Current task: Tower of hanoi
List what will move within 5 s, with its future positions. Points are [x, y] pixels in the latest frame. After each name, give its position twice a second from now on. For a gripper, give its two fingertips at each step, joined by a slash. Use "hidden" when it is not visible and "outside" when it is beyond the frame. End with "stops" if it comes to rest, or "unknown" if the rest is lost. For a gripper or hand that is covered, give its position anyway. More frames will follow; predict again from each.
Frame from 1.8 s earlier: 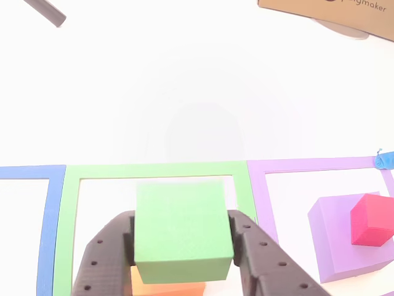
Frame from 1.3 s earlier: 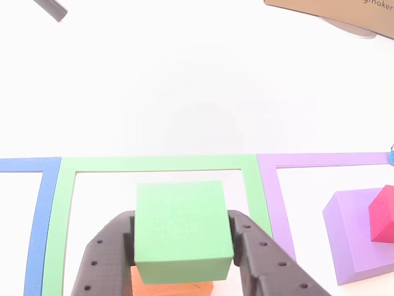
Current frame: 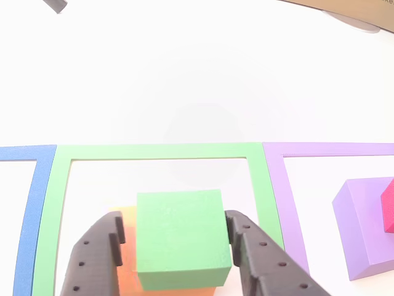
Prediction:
green cube: [183, 239] [160, 213] [137, 186] [120, 169] [98, 173] [36, 243] hidden hidden hidden hidden hidden
small red cube: [390, 207] [344, 179] [298, 152] [251, 134] [207, 130] [188, 177] [168, 237] [155, 249] [151, 238] [170, 232] [188, 231]
large purple block: [374, 228] [330, 195] [287, 163] [242, 143] [202, 139] [183, 189] [164, 248] [152, 260] [149, 254] [167, 250] [178, 250]
grey two-finger gripper: [118, 214]/[230, 213] [147, 214]/[229, 213] [177, 215]/[229, 213] [189, 215]/[228, 213] [171, 215]/[228, 213] [89, 216]/[228, 213] [71, 219]/[228, 213] [70, 219]/[228, 213] [70, 219]/[228, 213] [96, 216]/[228, 213] [138, 214]/[231, 213]

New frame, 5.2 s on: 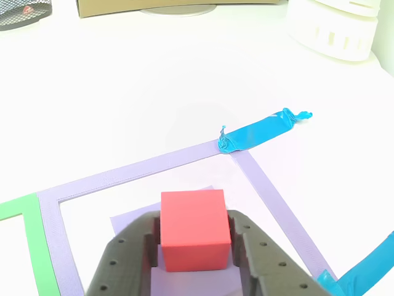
green cube: hidden [38, 290] [134, 165] [171, 178] [195, 231] [185, 262] [185, 261] [183, 251] [180, 274] [147, 238] [115, 192]
small red cube: [195, 231] [195, 231] [195, 231] [195, 231] [195, 231] [195, 231] [195, 231] [195, 232] [192, 260] [151, 234] [115, 189]
large purple block: [182, 250] [211, 252] [249, 142] [290, 168] [338, 223] [357, 249] [360, 247] [363, 236] [357, 255] [295, 215] [228, 161]
grey two-finger gripper: [156, 214]/[232, 213] [156, 214]/[232, 213] [156, 214]/[232, 213] [156, 214]/[232, 213] [156, 214]/[232, 213] [156, 214]/[232, 213] [156, 214]/[232, 213] [136, 213]/[231, 213] [105, 215]/[229, 213] [168, 215]/[228, 213] [188, 215]/[228, 213]

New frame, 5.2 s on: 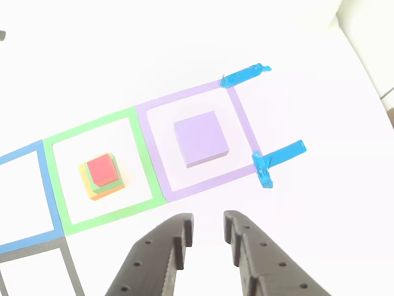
green cube: [103, 174] [52, 215] [3, 262] hidden hidden hidden hidden hidden hidden hidden hidden
small red cube: [103, 170] [44, 212] [1, 282] hidden hidden hidden hidden hidden hidden hidden hidden
large purple block: [201, 139] [166, 152] [149, 218] [123, 259] [117, 265] [123, 249] [129, 232] [136, 222] [145, 215] [151, 211] [154, 207]
grey two-finger gripper: [189, 215]/[228, 213] [107, 215]/[228, 213] [33, 226]/[228, 213] [10, 237]/[228, 213] [1, 240]/[228, 213] [3, 238]/[228, 213] [4, 236]/[228, 213] [17, 231]/[229, 213] [37, 226]/[229, 213] [55, 222]/[230, 213] [70, 219]/[230, 213]

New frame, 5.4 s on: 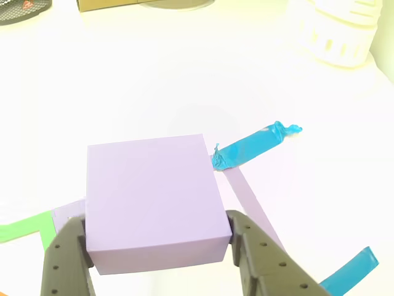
green cube: hidden hidden hidden [271, 241] [319, 282] hidden hidden hidden hidden hidden hidden
small red cube: hidden hidden hidden [280, 242] [332, 286] hidden hidden hidden hidden hidden hidden
large purple block: [157, 205] [157, 205] [157, 205] [157, 205] [157, 205] [157, 205] [157, 205] [157, 205] [156, 205] [152, 217] [145, 267]
grey two-finger gripper: [82, 217]/[231, 213] [82, 217]/[231, 213] [82, 217]/[231, 213] [82, 217]/[231, 213] [82, 217]/[231, 213] [82, 217]/[231, 213] [82, 217]/[231, 213] [82, 217]/[231, 213] [81, 217]/[230, 213] [76, 218]/[228, 213] [68, 220]/[228, 213]

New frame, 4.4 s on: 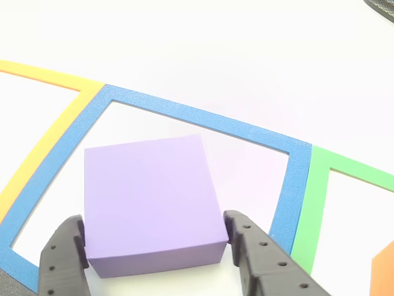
green cube: hidden hidden [318, 282] [237, 194] [176, 196] [131, 235] [115, 276] [124, 263] [144, 248] [167, 242] [177, 247]
small red cube: hidden hidden [334, 284] [245, 190] [180, 188] [134, 226] [116, 266] [126, 246] [149, 229] [176, 220] [186, 224]
large purple block: [154, 207] [146, 257] [125, 242] [102, 176] [63, 199] [4, 236] hidden hidden hidden [1, 255] [2, 256]
grey two-finger gripper: [78, 218]/[228, 213] [69, 219]/[228, 213] [160, 216]/[228, 213] [188, 215]/[228, 213] [168, 216]/[228, 213] [81, 217]/[228, 213] [70, 219]/[228, 213] [70, 219]/[228, 213] [70, 219]/[228, 213] [74, 218]/[228, 213] [102, 216]/[230, 213]

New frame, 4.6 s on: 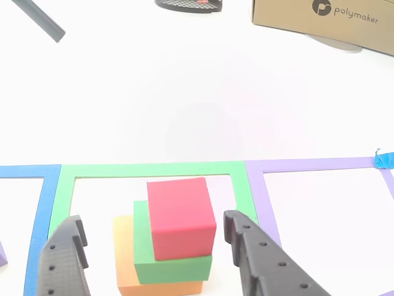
green cube: [172, 241] [178, 249] [184, 256] [201, 238] [224, 203] [248, 168] [278, 200] [339, 262] [387, 292] hidden hidden
small red cube: [181, 219] [187, 226] [193, 232] [195, 235] stops
large purple block: [1, 255] [2, 257] [2, 259] [30, 233] [75, 188] [121, 143] [154, 161] [169, 202] [187, 254] [183, 266] [182, 257]
grey two-finger gripper: [76, 218]/[228, 213] [109, 216]/[230, 213] [142, 215]/[231, 213] [156, 214]/[232, 213] stops

